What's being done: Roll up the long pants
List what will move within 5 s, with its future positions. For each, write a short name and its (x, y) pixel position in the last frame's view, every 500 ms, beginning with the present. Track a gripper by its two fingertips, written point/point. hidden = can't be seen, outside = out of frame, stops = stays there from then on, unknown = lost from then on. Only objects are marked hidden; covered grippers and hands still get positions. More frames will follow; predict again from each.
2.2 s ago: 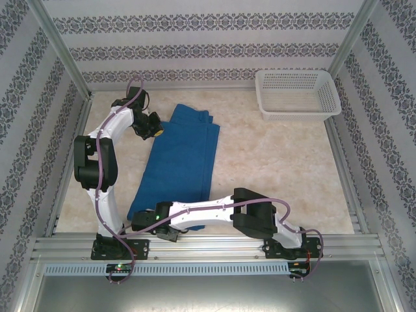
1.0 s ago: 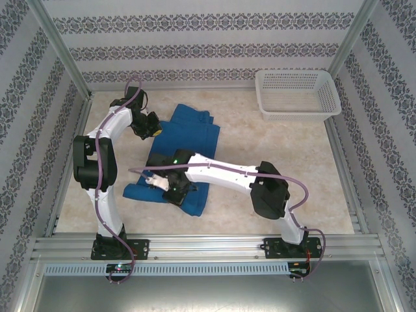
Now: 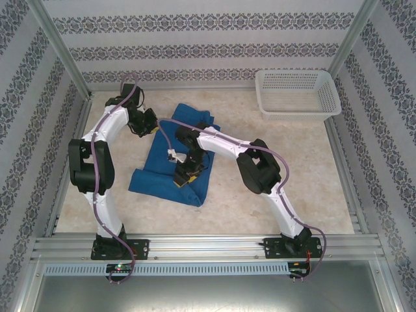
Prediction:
blue long pants: (179, 159) (179, 162) (178, 165) (177, 168) (177, 168) (178, 165) (179, 162) (180, 158) (182, 154) (184, 151) (186, 148)
robot's left gripper: (157, 129)/(157, 129) (155, 128)/(155, 128) (153, 130)/(153, 130) (151, 134)/(154, 132) (145, 139)/(160, 125) (147, 138)/(160, 124) (149, 134)/(155, 128) (147, 137)/(148, 137) (150, 173)/(150, 173) (149, 176)/(149, 176) (152, 165)/(152, 165)
robot's right gripper: (180, 186)/(187, 183) (169, 182)/(175, 173) (169, 222)/(176, 211) (170, 232)/(177, 210) (170, 224)/(174, 209) (174, 212)/(174, 211) (177, 193)/(177, 192) (181, 189)/(181, 189) (178, 184)/(179, 184) (178, 183)/(179, 183) (179, 174)/(186, 171)

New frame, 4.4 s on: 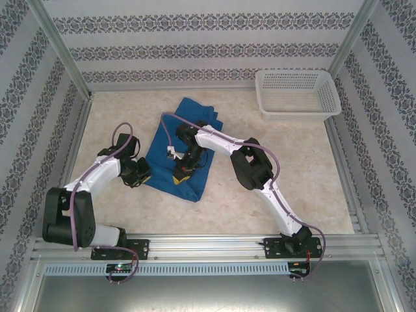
blue long pants: (184, 151) (185, 148) (187, 145) (188, 143) (188, 143) (188, 142) (188, 142) stops
robot's left gripper: (148, 177)/(148, 177) (152, 166)/(152, 166) (152, 162)/(152, 162) (152, 160)/(152, 160) (152, 160)/(152, 160) (154, 157)/(154, 157) (156, 156)/(156, 156) (157, 155)/(157, 155) (157, 153)/(157, 153) (151, 142)/(151, 142) (141, 137)/(141, 137)
robot's right gripper: (178, 183)/(179, 183) (178, 179)/(187, 175) (163, 193)/(164, 193) (176, 187)/(176, 186) (189, 170)/(189, 170) (180, 176)/(191, 165) (161, 193)/(168, 176) (173, 183)/(177, 167) (175, 173)/(175, 173) (176, 167)/(177, 166) (178, 165)/(179, 165)

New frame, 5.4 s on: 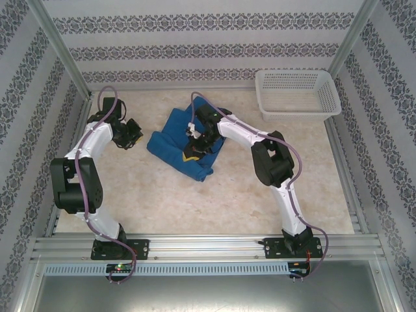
blue long pants: (189, 140) (190, 139) (191, 135) (193, 132) (193, 132) (193, 131) (193, 132) (190, 129) (189, 129) (189, 136) (188, 135)
robot's left gripper: (140, 138)/(140, 138) (161, 140)/(161, 140) (169, 141)/(169, 141) (170, 137)/(170, 137) (170, 136)/(170, 136) (170, 136)/(170, 136) (169, 136)/(169, 136) (168, 136)/(168, 136) (167, 134)/(167, 134) (167, 136)/(167, 136) (166, 137)/(166, 137)
robot's right gripper: (186, 160)/(187, 161) (179, 157)/(180, 158) (179, 155)/(186, 159) (178, 158)/(191, 152) (193, 170)/(208, 154) (191, 170)/(206, 155) (184, 176)/(198, 163) (194, 163)/(195, 162) (191, 163)/(194, 162) (186, 171)/(188, 172) (193, 172)/(208, 166)

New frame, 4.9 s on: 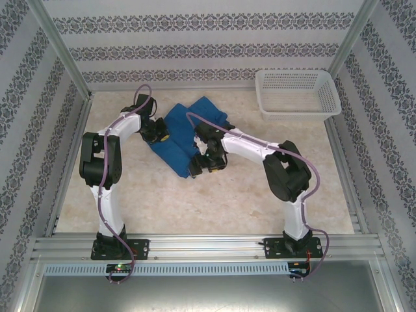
blue long pants: (188, 135) (188, 135) (188, 135) (188, 132) (190, 130) (193, 133) (194, 137) (196, 139) stops
robot's left gripper: (166, 137)/(166, 137) (166, 137)/(166, 137) (165, 137)/(165, 137) (165, 135)/(165, 135) (148, 127)/(154, 121) (140, 113)/(140, 113) (171, 125)/(171, 125) (179, 130)/(179, 130) stops
robot's right gripper: (195, 175)/(209, 172) (160, 178)/(174, 163) (171, 171)/(179, 154) (177, 161)/(179, 155) (186, 156)/(188, 153) (181, 151)/(184, 150) (185, 150)/(187, 152) (192, 158)/(195, 159) (196, 158)/(212, 156) (177, 171)/(192, 153) (183, 164)/(192, 146)

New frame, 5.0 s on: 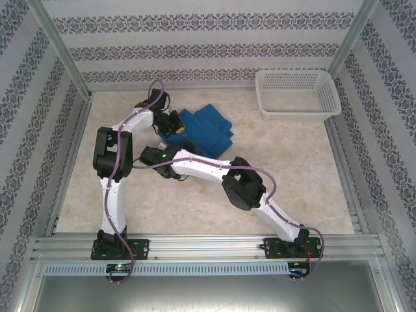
blue long pants: (198, 140) (198, 137) (199, 134) (197, 141) (199, 146) (200, 148) (200, 149) (201, 149) (201, 149) (201, 148) (203, 145)
robot's left gripper: (182, 129)/(182, 129) (182, 129)/(182, 129) (182, 126)/(182, 126) (143, 108)/(143, 108) (171, 122)/(171, 122) (192, 124)/(193, 124) stops
robot's right gripper: (183, 164)/(192, 146) (185, 158)/(192, 143) (190, 150)/(193, 147) (187, 151)/(191, 150) (198, 150)/(201, 152) (195, 151)/(204, 154) (185, 159)/(206, 147) (185, 159)/(201, 145) (187, 156)/(203, 142) (180, 161)/(196, 148) (189, 156)/(202, 141)

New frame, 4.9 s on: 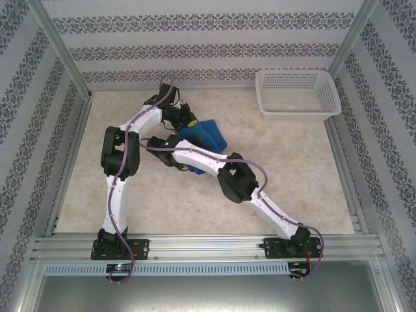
blue long pants: (202, 147) (207, 138) (211, 134) (215, 132) (214, 127) (216, 110) (244, 79) (271, 80) (299, 80) (304, 84) (299, 87)
robot's left gripper: (195, 122)/(195, 122) (194, 121)/(194, 121) (186, 116)/(191, 110) (160, 108)/(168, 90) (160, 112)/(169, 94) (161, 115)/(169, 97) (158, 113)/(167, 95) (157, 113)/(166, 95) (154, 115)/(163, 97) (151, 111)/(159, 91) (151, 114)/(158, 94)
robot's right gripper: (187, 158)/(201, 144) (204, 144)/(205, 143) (207, 142)/(209, 140) (213, 134)/(216, 133) (209, 125)/(211, 126) (210, 104)/(211, 106) (241, 76)/(241, 78) (277, 74)/(277, 76) (300, 79)/(300, 82) (309, 85)/(308, 87) (296, 81)/(295, 84)

